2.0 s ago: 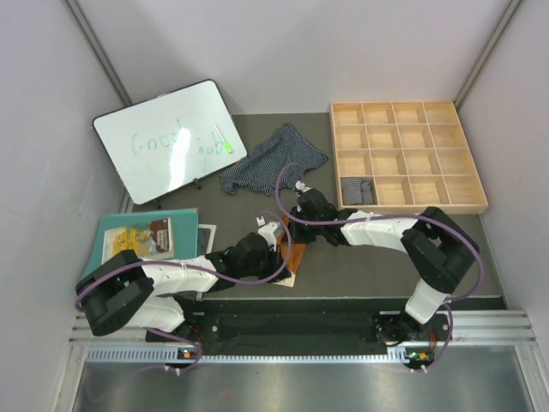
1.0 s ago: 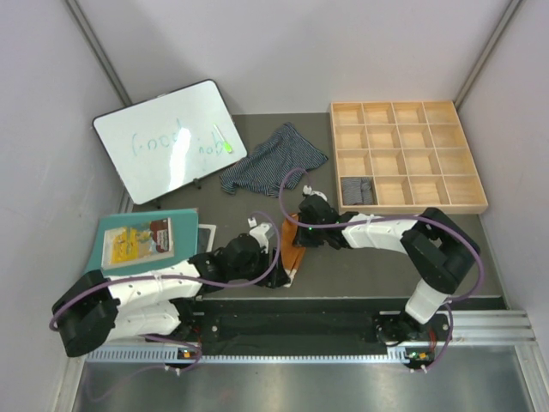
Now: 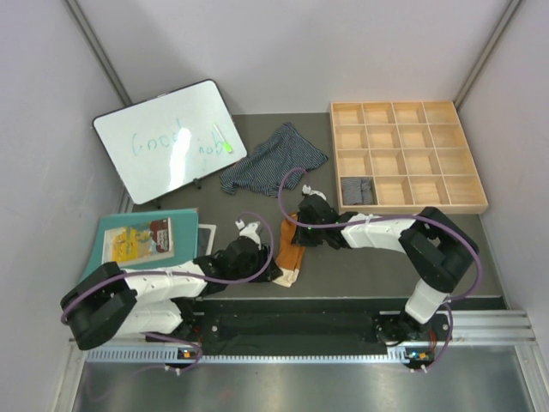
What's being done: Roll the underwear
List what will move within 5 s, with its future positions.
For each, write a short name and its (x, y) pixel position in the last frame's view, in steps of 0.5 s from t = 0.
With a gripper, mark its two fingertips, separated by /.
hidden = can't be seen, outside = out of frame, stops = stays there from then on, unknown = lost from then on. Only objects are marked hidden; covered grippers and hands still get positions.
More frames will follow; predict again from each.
orange underwear with cream waistband: (290, 250) (296, 249) (300, 249) (301, 248) (301, 248) (301, 248) (300, 249) (297, 251) (295, 254) (293, 257) (292, 259)
robot's left gripper: (272, 273)/(281, 273) (290, 275)/(290, 275) (292, 275)/(292, 275) (293, 276)/(293, 276) (293, 276)/(293, 276) (291, 277)/(293, 276) (296, 277)/(296, 277) (286, 281)/(286, 281) (274, 288)/(274, 288) (271, 289)/(271, 289) (270, 290)/(270, 290)
robot's right gripper: (294, 241)/(294, 242) (297, 240)/(298, 240) (305, 238)/(312, 238) (305, 254)/(316, 254) (304, 268)/(310, 269) (305, 270)/(305, 270) (304, 270)/(306, 270) (290, 277)/(305, 265) (273, 302)/(284, 280) (270, 304)/(279, 282) (275, 296)/(278, 290)

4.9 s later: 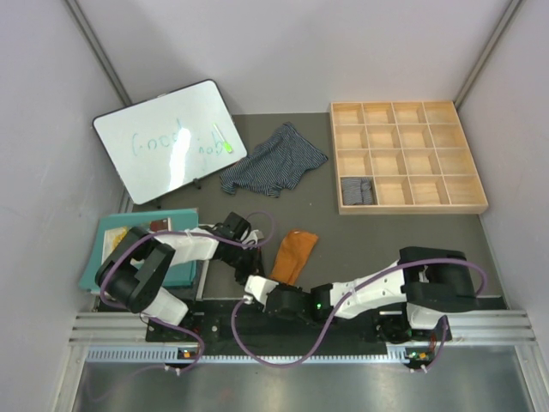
robot's left gripper: (270, 291)/(270, 291) (265, 288)/(271, 285) (257, 269)/(266, 265) (265, 266)/(271, 266) (271, 268)/(278, 270) (276, 267)/(283, 269) (281, 265)/(284, 266) (282, 265)/(284, 266) (282, 265)/(284, 266) (270, 259)/(283, 260) (280, 262)/(288, 263)
robot's right gripper: (275, 297)/(278, 289) (274, 294)/(276, 290) (278, 293)/(279, 290) (286, 281)/(287, 279) (287, 277)/(288, 276) (287, 276)/(288, 276) (288, 268)/(297, 265) (296, 270)/(309, 269) (290, 272)/(296, 272) (295, 272)/(295, 272) (295, 272)/(295, 272)

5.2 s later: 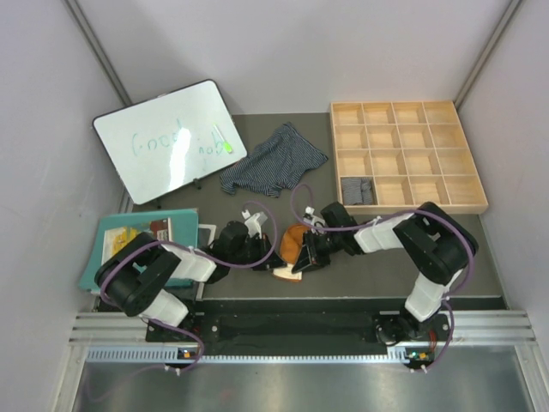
robot's left gripper: (285, 264)/(285, 264) (285, 268)/(285, 268) (283, 272)/(283, 272) (281, 273)/(281, 273) (281, 273)/(281, 273) (280, 273)/(280, 273) (268, 260)/(279, 258) (271, 259)/(280, 261) (279, 261)/(286, 263) (283, 263)/(283, 263) (285, 261)/(285, 261)
robot's right gripper: (295, 271)/(296, 271) (292, 272)/(303, 262) (285, 283)/(293, 270) (284, 286)/(291, 274) (282, 289)/(288, 278) (281, 282)/(283, 279) (281, 280)/(281, 280) (286, 275)/(286, 275) (290, 268)/(290, 268) (292, 265)/(293, 265) (298, 262)/(308, 261)

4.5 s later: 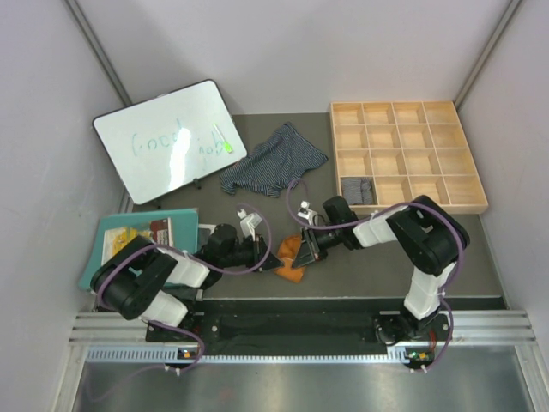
robot's left gripper: (283, 264)/(284, 264) (285, 261)/(285, 261) (285, 261)/(285, 261) (285, 261)/(285, 261) (273, 255)/(286, 255) (273, 261)/(287, 261) (278, 258)/(287, 258) (284, 260)/(285, 260) (282, 264)/(282, 264) stops
robot's right gripper: (292, 266)/(293, 266) (297, 261)/(307, 260) (297, 271)/(307, 271) (301, 268)/(302, 268) (304, 267)/(304, 267) (304, 267)/(304, 267) (303, 267)/(303, 267) (301, 264)/(303, 264) (288, 261)/(302, 249) (278, 282)/(287, 265) (286, 276)/(293, 262)

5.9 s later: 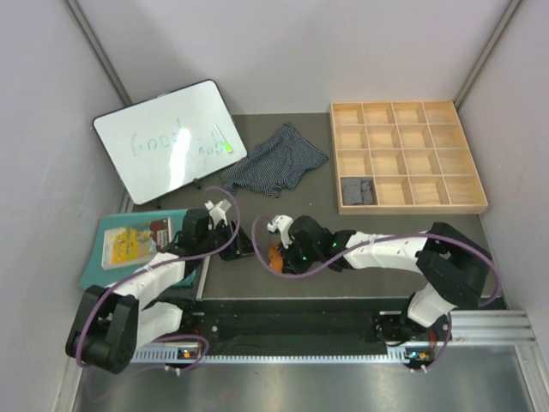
orange underwear with cream waistband: (286, 257) (287, 257) (288, 257) (292, 257) (292, 257) (293, 257) (291, 257) (291, 257) (304, 248) (365, 197) (383, 192)
robot's left gripper: (254, 252)/(261, 249) (267, 255)/(275, 255) (277, 256)/(282, 257) (285, 253)/(285, 253) (285, 253)/(285, 253) (285, 253)/(285, 253) (285, 253)/(285, 253) (286, 253)/(286, 253) (264, 236)/(279, 233) (234, 200)/(256, 193) (229, 195)/(251, 191)
robot's right gripper: (285, 269)/(286, 267) (286, 264)/(287, 264) (286, 263)/(287, 263) (287, 261)/(296, 257) (291, 242)/(304, 235) (293, 248)/(305, 240) (287, 259)/(298, 249) (290, 260)/(294, 256) (304, 249)/(305, 248) (368, 195)/(369, 195) (387, 192)/(388, 192)

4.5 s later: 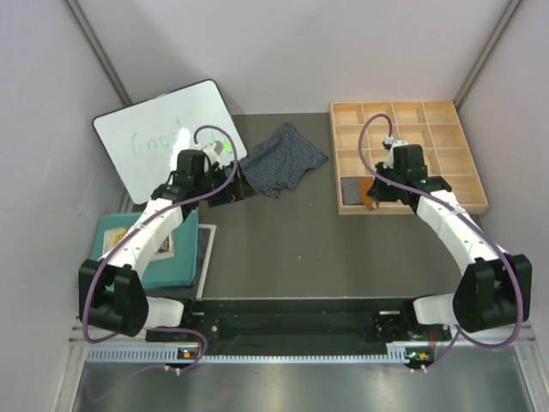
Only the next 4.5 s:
orange underwear with cream waistband: (370, 193) (383, 192) (389, 191) (391, 191) stops
robot's left gripper: (234, 199)/(255, 193) (229, 195)/(251, 191) (229, 195)/(251, 191) (229, 196)/(251, 192) (231, 198)/(253, 193) (233, 198)/(254, 193) (233, 199)/(254, 194) (230, 198)/(252, 193) (224, 197)/(243, 189) (220, 189)/(236, 182)
robot's right gripper: (371, 194)/(372, 194) (388, 192)/(389, 192) (386, 193)/(387, 193) (391, 193)/(392, 193) (395, 192)/(406, 195) (396, 182)/(407, 184) (383, 196)/(385, 196) (379, 193)/(387, 194) (364, 175)/(376, 176) (361, 181)/(373, 181)

